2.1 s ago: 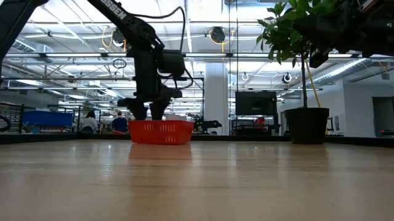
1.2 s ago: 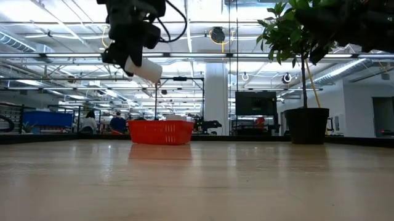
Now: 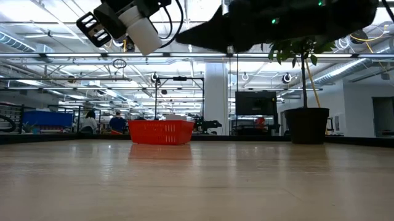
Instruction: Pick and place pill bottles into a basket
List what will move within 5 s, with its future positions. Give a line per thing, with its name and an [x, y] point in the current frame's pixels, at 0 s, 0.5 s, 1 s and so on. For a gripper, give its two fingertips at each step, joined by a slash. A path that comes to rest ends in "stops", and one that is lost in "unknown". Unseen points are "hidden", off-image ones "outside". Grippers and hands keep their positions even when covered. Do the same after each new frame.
white pill bottle: [140, 31] [137, 39] [144, 41] [143, 45] [150, 70] [179, 79] [177, 73] [175, 67] [166, 73] [152, 86] [146, 95]
robot's left gripper: [122, 28]/[140, 15] [122, 33]/[139, 20] [125, 34]/[142, 20] [126, 41]/[144, 25] [136, 53]/[139, 45] [155, 65]/[155, 56] [169, 71]/[174, 45] [170, 67]/[174, 48] [170, 64]/[171, 51] [150, 80]/[151, 73] [143, 94]/[147, 91]
robot's right gripper: [175, 40]/[181, 39] [126, 32]/[143, 33] [125, 49]/[140, 53] [129, 55]/[136, 57] [138, 84]/[143, 87] [167, 86]/[170, 91] [166, 83]/[169, 88] [162, 68]/[165, 74] [162, 72]/[167, 79] [169, 93]/[175, 97] [177, 105]/[180, 107]

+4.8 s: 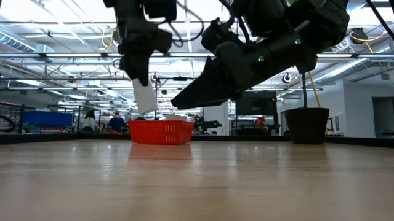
white pill bottle: [144, 93] [148, 99] [152, 106] [154, 117] [156, 128] stops
robot's left gripper: [143, 91]/[145, 86] [149, 90]/[154, 87] [153, 103]/[157, 101] [155, 117]/[159, 116] [154, 123]/[160, 122] [152, 121]/[158, 121] [142, 92]/[147, 86] [147, 21]/[146, 4] [73, 23]/outside outside outside
robot's right gripper: [175, 104]/[180, 107] [176, 104]/[180, 106] [179, 107]/[182, 109] [178, 104]/[182, 106] [179, 105]/[182, 107] [179, 105]/[182, 107] [182, 111]/[184, 111] [179, 79]/[174, 90] [176, 82]/[173, 92] [174, 84]/[174, 92] [174, 90]/[175, 97]

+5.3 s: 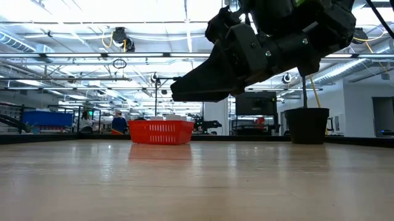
white pill bottle: hidden hidden hidden hidden hidden hidden hidden [69, 55] [102, 67] [143, 82] [155, 106]
robot's left gripper: outside outside outside outside outside outside outside [54, 49]/[34, 42] [128, 57]/[126, 56] [150, 73]/[152, 70] [155, 100]/[156, 99]
robot's right gripper: [173, 91]/[175, 98] [176, 96]/[177, 102] [176, 96]/[177, 102] [176, 96]/[177, 102] [176, 96]/[177, 102] [175, 95]/[176, 101] [176, 96]/[177, 102] [176, 96]/[177, 102] [176, 96]/[177, 102] [181, 106]/[181, 110] [182, 108]/[182, 111]

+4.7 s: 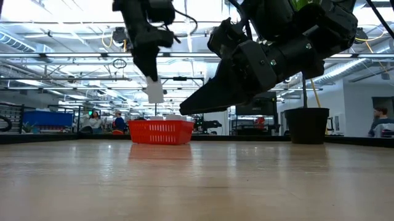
white pill bottle: [155, 90] [156, 111] [160, 109] [163, 110] [161, 118] [163, 126] stops
robot's left gripper: [154, 84]/[156, 82] [156, 104]/[157, 103] [160, 103]/[161, 101] [163, 103]/[165, 101] [161, 112]/[163, 110] [163, 118]/[165, 117] [162, 120]/[166, 119] [159, 101]/[162, 100] [147, 101]/[156, 99] [151, 103]/[161, 99] [151, 112]/[162, 110]

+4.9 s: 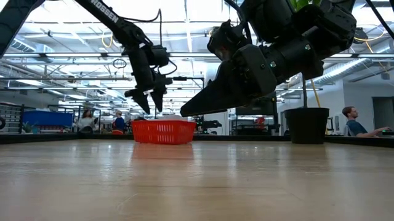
white pill bottle: hidden hidden hidden hidden hidden hidden [150, 50] [145, 19] hidden hidden hidden
robot's left gripper: [151, 113]/[161, 111] [151, 116]/[162, 114] [151, 121]/[162, 120] [151, 128]/[162, 126] [153, 127]/[160, 126] [154, 118]/[160, 117] [150, 75]/[156, 71] [142, 18]/[146, 9] outside outside outside
robot's right gripper: [184, 112]/[184, 114] [184, 112]/[184, 114] [184, 112]/[184, 114] [185, 112]/[184, 114] [185, 113]/[184, 115] [185, 113]/[184, 115] [182, 108]/[182, 110] [162, 45]/[166, 47] outside outside outside

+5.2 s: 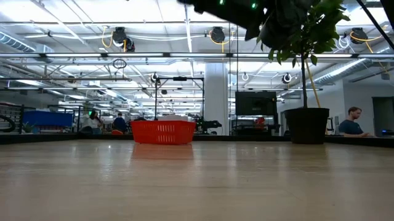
white pill bottle: hidden hidden hidden hidden hidden [159, 13] [168, 28] [173, 65] [185, 80] [234, 93] [265, 118]
robot's left gripper: outside outside outside outside outside outside [115, 18]/[113, 7] [111, 46]/[110, 37] [119, 54]/[119, 46] [128, 71]/[128, 61] [139, 70]/[138, 59]
robot's right gripper: outside outside outside outside outside [163, 13]/[169, 13] [174, 23]/[178, 25] [179, 58]/[181, 59] [191, 72]/[193, 72] [248, 64]/[245, 72] [285, 112]/[279, 117]

